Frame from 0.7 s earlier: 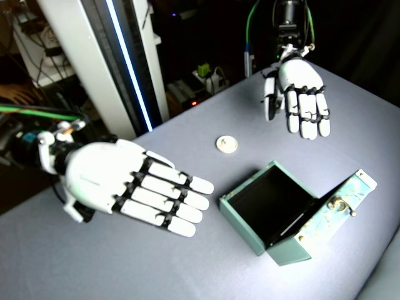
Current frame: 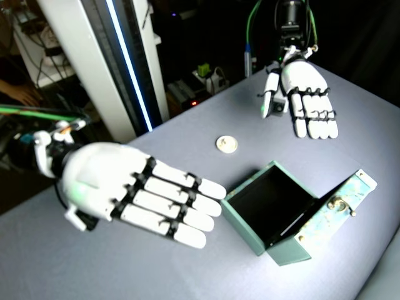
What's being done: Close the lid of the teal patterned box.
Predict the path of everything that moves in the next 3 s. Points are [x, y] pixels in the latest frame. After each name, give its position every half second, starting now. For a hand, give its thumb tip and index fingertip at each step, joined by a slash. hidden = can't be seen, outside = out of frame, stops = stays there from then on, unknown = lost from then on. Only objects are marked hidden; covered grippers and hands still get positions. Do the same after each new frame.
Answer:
teal patterned box lid: [323, 218] [323, 218] [323, 218] [323, 218] [314, 212] [299, 207] [284, 202]
left robot hand: [177, 173]/[224, 194] [235, 178]/[305, 212] [276, 182]/[357, 226] [291, 184]/[368, 233] [289, 179]/[344, 212] [270, 171]/[317, 202] [252, 163]/[289, 191]
right robot hand: [264, 117]/[301, 136] [260, 130]/[294, 153] [257, 140]/[288, 166] [254, 143]/[284, 172] [256, 144]/[286, 173] [255, 141]/[284, 170] [254, 138]/[283, 166]

